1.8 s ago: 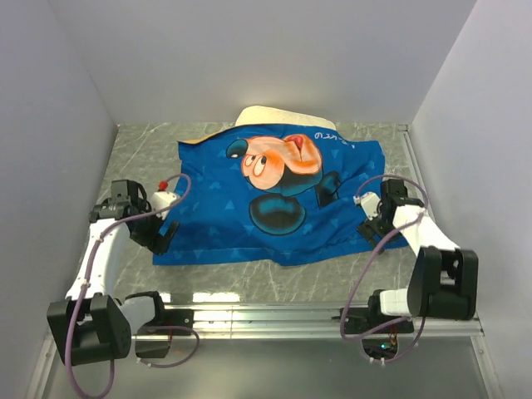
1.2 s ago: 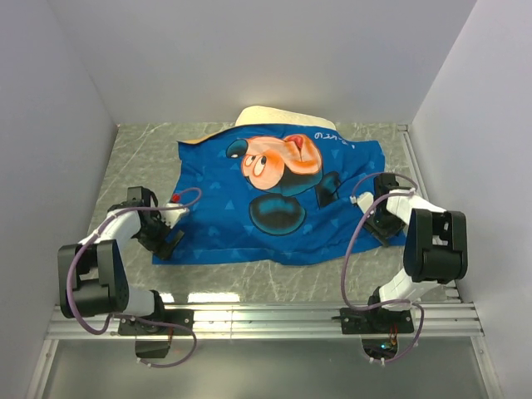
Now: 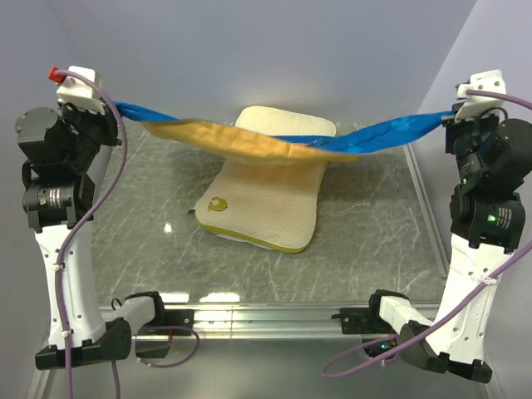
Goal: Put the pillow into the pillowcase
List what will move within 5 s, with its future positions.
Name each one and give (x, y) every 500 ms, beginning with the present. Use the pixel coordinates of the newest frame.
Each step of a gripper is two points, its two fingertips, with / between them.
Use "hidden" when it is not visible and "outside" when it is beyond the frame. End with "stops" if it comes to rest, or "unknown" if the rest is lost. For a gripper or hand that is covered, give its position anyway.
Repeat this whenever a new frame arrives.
blue and orange pillowcase: (274, 145) (248, 172) (218, 201) (197, 208) (204, 214) (204, 214) (204, 214) (201, 204) (193, 202) (189, 202) (188, 201)
cream pillow with yellow edge: (269, 180) (269, 180) (269, 180) (269, 180) (269, 180) (269, 180) (269, 180) (307, 173) (337, 188) (350, 201) (349, 206)
robot's left gripper: (117, 106)/(117, 106) outside (16, 82)/(16, 82) (64, 130)/(64, 130) (83, 145)/(114, 152) (131, 189)/(156, 194) (134, 207)/(159, 208) (131, 186)/(136, 186) (115, 180)/(128, 180) (134, 171)/(156, 174) (155, 172)/(175, 177)
robot's right gripper: (460, 111)/(460, 111) (483, 80)/(483, 80) (345, 75)/(345, 75) (292, 105)/(295, 103) (344, 109)/(367, 108) (322, 145)/(340, 155) (316, 157)/(324, 163) (363, 148)/(363, 148) (407, 153)/(407, 153) (394, 213)/(419, 204) (339, 210)/(341, 182)

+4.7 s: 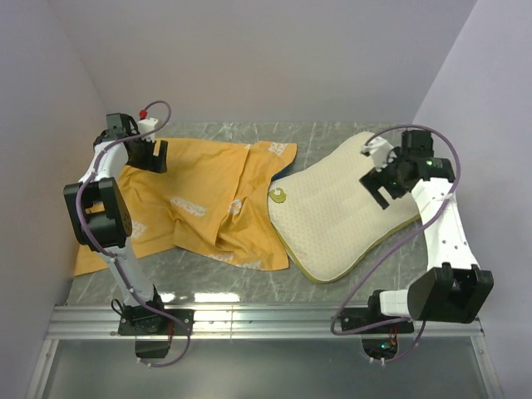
cream pillow with yellow edge: (349, 206) (349, 206) (356, 197) (364, 187) (365, 192) (363, 199) (365, 199) (371, 194) (372, 193) (372, 194) (365, 199)
robot's left gripper: (145, 165)/(166, 170) (156, 172)/(177, 176) (165, 170)/(185, 175) (208, 172)/(226, 180) (223, 182)/(237, 187) (220, 190)/(237, 197) (247, 209)/(260, 220) (259, 209)/(273, 224) (232, 196)/(247, 206) (223, 205)/(234, 211) (223, 200)/(225, 201)
robot's right gripper: (378, 201)/(399, 182) (325, 221)/(318, 195) (321, 215)/(321, 215) (349, 176)/(349, 176) (343, 183)/(343, 183) (342, 189)/(342, 189) (343, 190)/(343, 190) (353, 183)/(353, 183) (353, 182)/(353, 182) (352, 184)/(352, 184) (349, 186)/(349, 186)

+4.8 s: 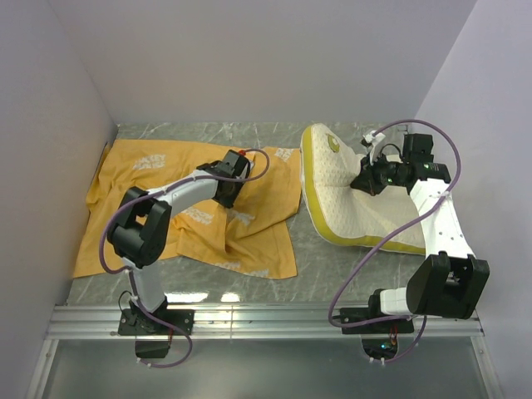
cream pillow with yellow edge: (372, 194) (354, 208) (336, 222) (319, 223) (309, 208) (309, 199) (309, 188) (311, 178) (305, 187) (300, 212) (300, 214)
robot's left gripper: (222, 202)/(227, 205) (221, 193)/(226, 196) (222, 188)/(222, 188) (226, 181)/(226, 181) (229, 191)/(229, 191) (239, 197)/(239, 197) (236, 207)/(236, 207) (238, 208)/(238, 208) (249, 193)/(249, 193) (234, 179)/(244, 189) (227, 157)/(241, 164)
robot's right gripper: (352, 184)/(352, 184) (337, 197)/(337, 197) (311, 219)/(311, 219) (279, 219)/(279, 219) (266, 193)/(266, 193) (270, 191)/(270, 191) (274, 182)/(274, 182) (273, 177)/(273, 177) (270, 180)/(270, 180) (262, 217)/(262, 217) (262, 214)/(262, 214)

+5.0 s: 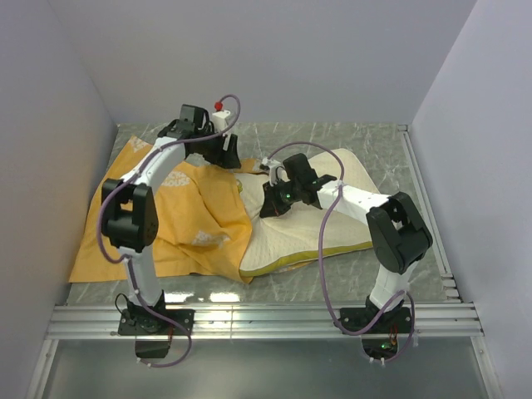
blue and orange pillowcase: (187, 212) (187, 212) (190, 211) (195, 205) stops
cream pillow with yellow edge: (300, 214) (300, 215) (297, 219) (313, 207) stops
robot's left gripper: (228, 160)/(241, 166) (247, 159)/(247, 159) (274, 150)/(274, 150) (227, 127)/(239, 124) (201, 178)/(216, 187) (221, 216)/(227, 220) (238, 214)/(238, 214) (278, 211)/(278, 211) (253, 189)/(265, 204) (259, 144)/(277, 157) (266, 143)/(282, 151)
robot's right gripper: (262, 214)/(262, 214) (257, 216)/(257, 216) (249, 207)/(249, 207) (271, 189)/(271, 189) (271, 194)/(284, 176) (275, 233)/(285, 224) (274, 228)/(283, 222) (275, 205)/(285, 203) (318, 203)/(337, 193) (327, 164)/(348, 158) (305, 173)/(321, 168)

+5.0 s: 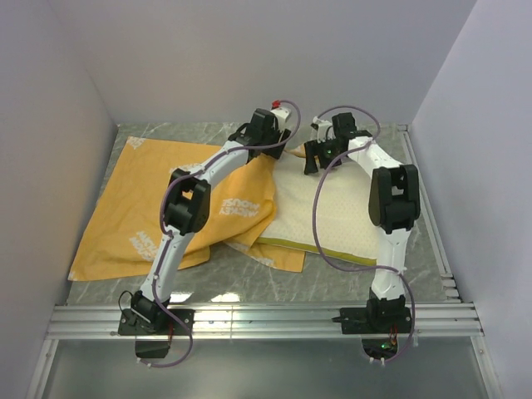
blue and orange pillowcase: (193, 201) (192, 202) (195, 194) (201, 190) (203, 190) (212, 186) (217, 182) (211, 181) (208, 179) (206, 180) (197, 190)
cream pillow with yellow edge: (314, 207) (312, 212) (299, 220) (295, 221) (295, 221) (295, 222) (294, 224) (294, 226) (294, 224) (293, 223) (283, 225)
robot's left gripper: (266, 143)/(281, 151) (284, 150)/(284, 150) (300, 158)/(300, 158) (217, 128)/(237, 131) (151, 204)/(163, 201) (156, 177)/(162, 175) (149, 148)/(171, 147) (158, 207)/(179, 218) (203, 242)/(206, 268) (233, 252)/(232, 255) (271, 281)/(271, 281)
robot's right gripper: (305, 173)/(319, 169) (296, 176)/(296, 176) (290, 179)/(290, 179) (298, 177)/(310, 173) (294, 220)/(300, 214) (288, 236)/(302, 223) (265, 248)/(277, 224) (261, 244)/(261, 244) (255, 231)/(255, 231) (254, 233)/(254, 233) (240, 228)/(240, 228)

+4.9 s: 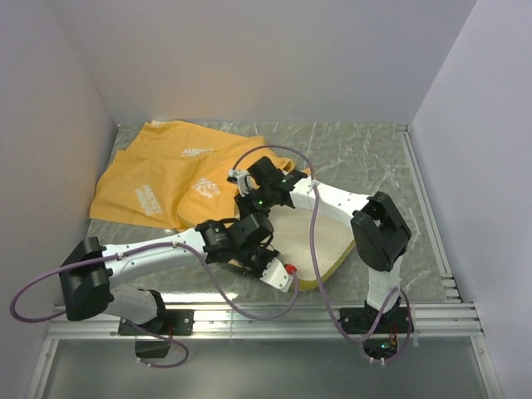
blue and orange pillowcase: (197, 190) (197, 190) (197, 190) (197, 190) (202, 190) (193, 210) (202, 205) (222, 193) (252, 169) stops
cream pillow with yellow edge: (283, 224) (281, 226) (281, 227) (279, 228) (276, 231) (268, 251) (263, 254) (255, 247) (248, 218) (248, 217) (244, 212)
robot's left gripper: (272, 274)/(272, 274) (264, 281)/(255, 301) (243, 206)/(254, 221) (237, 196)/(239, 199) (281, 219)/(281, 219) (250, 243)/(253, 256) (195, 206)/(205, 210) (223, 197)/(229, 199) (226, 157)/(246, 172) (280, 233)/(297, 256) (273, 226)/(282, 233)
robot's right gripper: (242, 229)/(242, 229) (235, 237)/(247, 229) (296, 202)/(313, 193) (312, 215)/(324, 211) (308, 215)/(308, 215) (299, 225)/(312, 221) (296, 199)/(304, 197) (295, 239)/(298, 238) (312, 210)/(329, 206) (309, 214)/(327, 217) (311, 212)/(311, 212)

